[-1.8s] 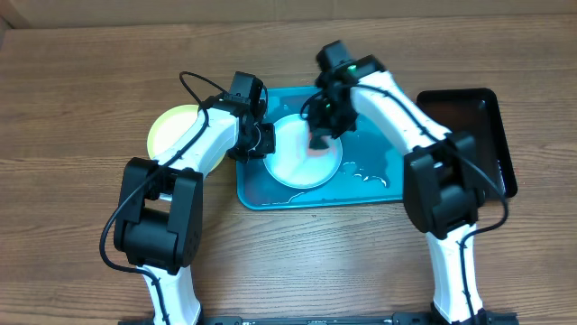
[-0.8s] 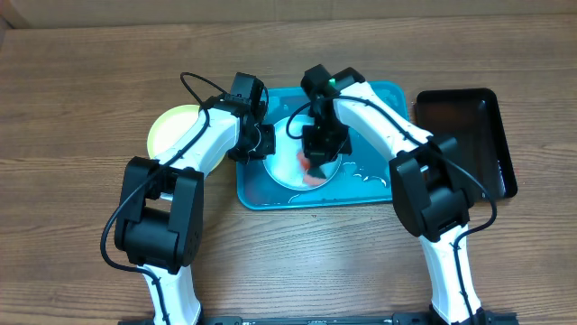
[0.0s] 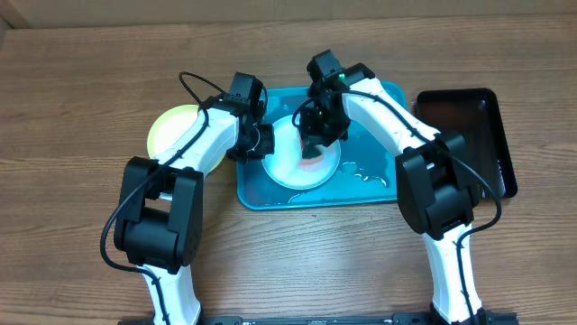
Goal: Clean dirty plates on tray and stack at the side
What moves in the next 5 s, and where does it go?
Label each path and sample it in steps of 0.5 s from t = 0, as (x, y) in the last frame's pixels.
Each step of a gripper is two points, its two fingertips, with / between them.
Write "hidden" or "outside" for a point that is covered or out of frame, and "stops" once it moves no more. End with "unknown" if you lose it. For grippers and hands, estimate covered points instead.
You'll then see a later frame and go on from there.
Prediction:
pink and green sponge: (312, 149) (317, 165) (318, 141) (306, 161) (323, 146) (301, 151) (311, 163) (312, 139) (301, 155) (291, 151) (288, 144)
robot's right gripper: (308, 144)/(308, 144) (324, 160)/(324, 160) (323, 130)/(323, 130) (300, 160)/(300, 160) (335, 141)/(335, 141) (297, 140)/(297, 140) (313, 164)/(313, 164) (318, 129)/(318, 129) (295, 158)/(295, 158) (284, 142)/(284, 142) (317, 135)/(317, 135)

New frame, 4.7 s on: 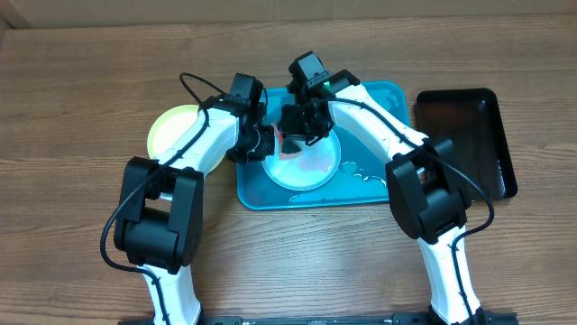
light blue plate: (301, 153) (301, 153) (301, 154) (300, 155) (302, 155) (298, 144) (273, 125) (273, 113) (264, 101) (265, 107) (268, 113)
pink and green sponge: (288, 142) (288, 146) (287, 150) (286, 154) (323, 152) (320, 156) (392, 100) (409, 100) stops
robot's left gripper: (263, 155)/(263, 155) (265, 156)/(265, 156) (264, 156)/(264, 156) (263, 156)/(263, 156) (264, 155)/(265, 155) (259, 138)/(259, 138) (241, 114)/(241, 114) (254, 104)/(254, 104) (247, 90)/(247, 90) (247, 92)/(247, 92) (219, 117)/(219, 117)
robot's right gripper: (290, 136)/(290, 136) (331, 141)/(331, 141) (313, 160)/(313, 160) (288, 146)/(288, 146) (334, 142)/(335, 142) (321, 148)/(322, 148) (398, 98)/(398, 98) (413, 99)/(413, 99) stops

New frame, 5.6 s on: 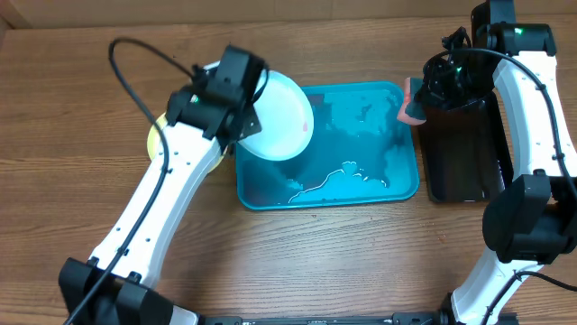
light blue plate: (272, 115) (231, 129) (196, 131) (186, 146) (186, 147) (187, 143) stops
pink and green sponge: (412, 101) (412, 101) (412, 101) (412, 101) (419, 102) (428, 104) (439, 111) (463, 142) stops
robot's left gripper: (227, 126)/(228, 125) (193, 159)/(194, 159) (169, 162)/(169, 162) (160, 186)/(162, 182) (160, 172)/(173, 156) (172, 155)/(191, 144) (226, 130)/(258, 127) (226, 130)/(270, 127) stops
robot's right gripper: (416, 100)/(416, 100) (416, 100)/(416, 100) (416, 100)/(416, 100) (416, 100)/(417, 100) (416, 100)/(417, 101) (416, 101)/(416, 101) (467, 108)/(467, 108) (470, 131)/(476, 134) (465, 134)/(480, 140) (459, 108)/(511, 129) (459, 95)/(513, 107)

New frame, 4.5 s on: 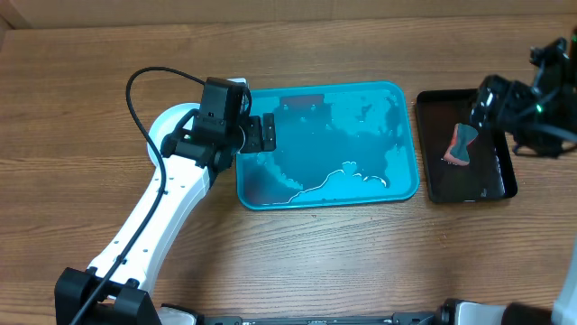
robot's left gripper: (226, 130)/(270, 127) (226, 130)/(270, 127) (226, 130)/(270, 127) (226, 130)/(270, 127) (226, 130)/(270, 127) (226, 130)/(270, 127) (226, 130)/(270, 127) (227, 119)/(270, 116) (180, 91)/(232, 91) (154, 167)/(203, 166) (153, 185)/(201, 182)
robot's right gripper: (459, 108)/(511, 129) (459, 95)/(513, 107) (465, 93)/(537, 81) (422, 158)/(479, 143) (410, 182)/(462, 169) (404, 189)/(453, 177) stops

